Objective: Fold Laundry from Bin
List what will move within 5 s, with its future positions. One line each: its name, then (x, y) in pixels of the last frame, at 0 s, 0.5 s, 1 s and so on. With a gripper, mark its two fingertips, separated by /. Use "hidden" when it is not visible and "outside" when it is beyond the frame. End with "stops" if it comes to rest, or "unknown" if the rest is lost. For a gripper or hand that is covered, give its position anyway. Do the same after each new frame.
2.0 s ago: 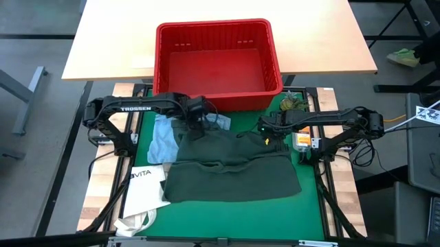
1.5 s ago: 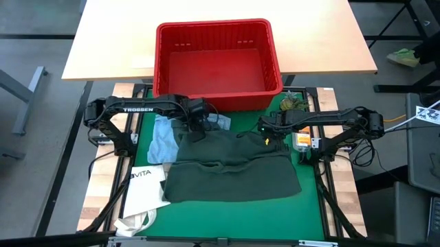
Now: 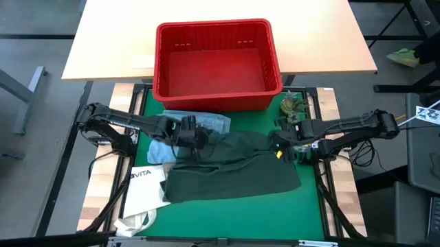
dark green garment: (230, 168) (231, 174) (232, 178) (232, 180) stops
left gripper: (187, 150)/(190, 151) (183, 174)/(186, 175) (183, 189)/(186, 189) (188, 195)/(191, 194) (192, 200)/(197, 197) (193, 201)/(203, 192) (189, 198)/(200, 188) (185, 193)/(197, 183) (185, 189)/(195, 179) (184, 190)/(193, 180) (180, 190)/(188, 180)
right gripper: (276, 152)/(276, 150) (283, 171)/(282, 169) (287, 183)/(285, 181) (286, 188)/(284, 186) (286, 193)/(282, 190) (287, 195)/(277, 188) (284, 195)/(275, 186) (279, 195)/(270, 184) (278, 195)/(269, 184) (279, 195)/(271, 184) (280, 195)/(274, 185)

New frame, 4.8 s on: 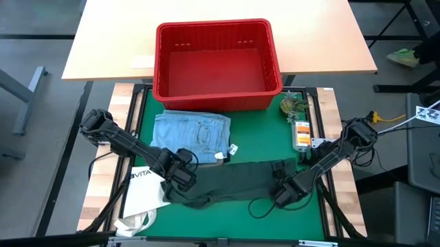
left gripper: (183, 191)/(191, 180) (176, 190)/(184, 180) (175, 188)/(179, 182) (174, 186)/(176, 183) (173, 187)/(175, 184) (173, 187)/(175, 184) (173, 187)/(175, 184) (173, 186)/(175, 183) (173, 185)/(175, 183) (172, 185)/(174, 182) (168, 185)/(174, 178)
right gripper: (280, 195)/(272, 184) (280, 194)/(276, 187) (280, 193)/(277, 188) (281, 192)/(279, 189) (285, 189)/(283, 187) (288, 186)/(285, 182) (283, 181)/(278, 171) (283, 179)/(277, 166) stops

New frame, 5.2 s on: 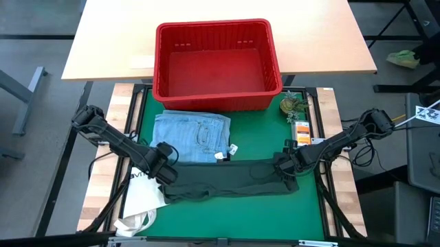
dark green garment: (230, 180) (230, 180) (230, 180) (232, 180) (234, 180) (235, 180) (235, 181) (236, 185) (238, 190) stops
left gripper: (166, 185)/(173, 176) (168, 183)/(177, 172) (167, 179)/(175, 169) (168, 181)/(178, 171) (173, 188)/(185, 179) (180, 196)/(192, 187) (185, 200)/(193, 194) (186, 204)/(190, 202) (187, 208)/(190, 206) (187, 207)/(193, 204) (190, 205)/(199, 200)
right gripper: (284, 178)/(278, 165) (284, 178)/(278, 165) (284, 178)/(278, 165) (282, 177)/(276, 164) (278, 176)/(272, 163) (275, 177)/(270, 163) (275, 176)/(271, 167) (275, 178)/(274, 175) (276, 183)/(275, 181) (276, 185)/(273, 180) (280, 188)/(275, 178)

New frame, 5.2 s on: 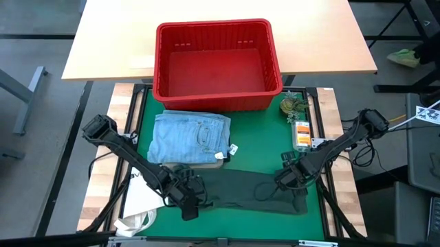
left gripper: (191, 204)/(202, 199) (191, 204)/(203, 198) (175, 205)/(189, 201) (173, 204)/(185, 195) (170, 203)/(181, 192) (170, 204)/(180, 192) (173, 204)/(180, 194) (176, 201)/(181, 194) (178, 199)/(182, 194) (183, 196)/(185, 193) (194, 192)/(195, 190)
right gripper: (281, 189)/(275, 177) (283, 189)/(276, 176) (283, 189)/(276, 177) (280, 190)/(274, 178) (280, 190)/(274, 178) (280, 190)/(274, 178) (280, 190)/(274, 178) (275, 192)/(269, 179) (270, 194)/(265, 181) (265, 196)/(260, 183) (258, 198)/(254, 184)

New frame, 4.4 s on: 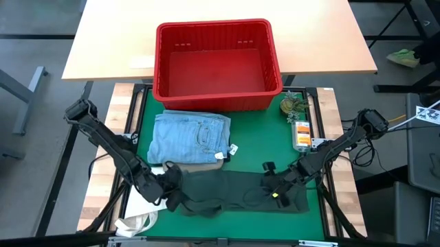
dark green garment: (240, 192) (244, 192) (249, 191) (248, 193) (242, 196) (238, 198) (239, 199) (239, 200) (237, 201) (235, 201) (233, 200)
left gripper: (181, 197)/(183, 194) (191, 193)/(193, 190) (202, 189)/(204, 187) (204, 190)/(206, 187) (203, 197)/(205, 194) (201, 204)/(202, 201) (201, 204)/(202, 202) (202, 204)/(203, 201) (203, 203)/(204, 201) (204, 202)/(206, 200) (206, 201)/(208, 198)
right gripper: (266, 196)/(261, 183) (260, 197)/(255, 184) (253, 199)/(249, 185) (242, 203)/(237, 190) (226, 209)/(221, 196) (225, 212)/(219, 199) (244, 209)/(237, 197) (255, 211)/(248, 199) (245, 211)/(239, 198) (236, 210)/(232, 197) (234, 210)/(230, 197)

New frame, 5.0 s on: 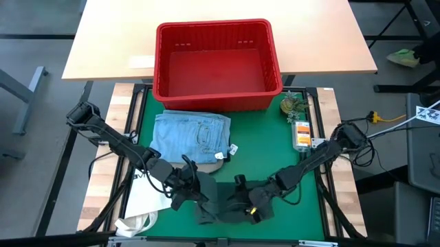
left gripper: (206, 201)/(208, 198) (211, 201)/(213, 198) (217, 201)/(219, 198) (215, 208)/(218, 206) (217, 207)/(219, 203) (217, 203)/(220, 192) (218, 206)/(224, 184) (219, 205)/(227, 183) stops
right gripper: (234, 210)/(230, 197) (241, 207)/(237, 193) (247, 204)/(244, 189) (250, 202)/(247, 188) (250, 202)/(247, 188) (250, 202)/(247, 188) (249, 202)/(246, 187) (246, 200)/(243, 185) (241, 197)/(238, 184) (232, 193)/(228, 181) (226, 200)/(222, 189)

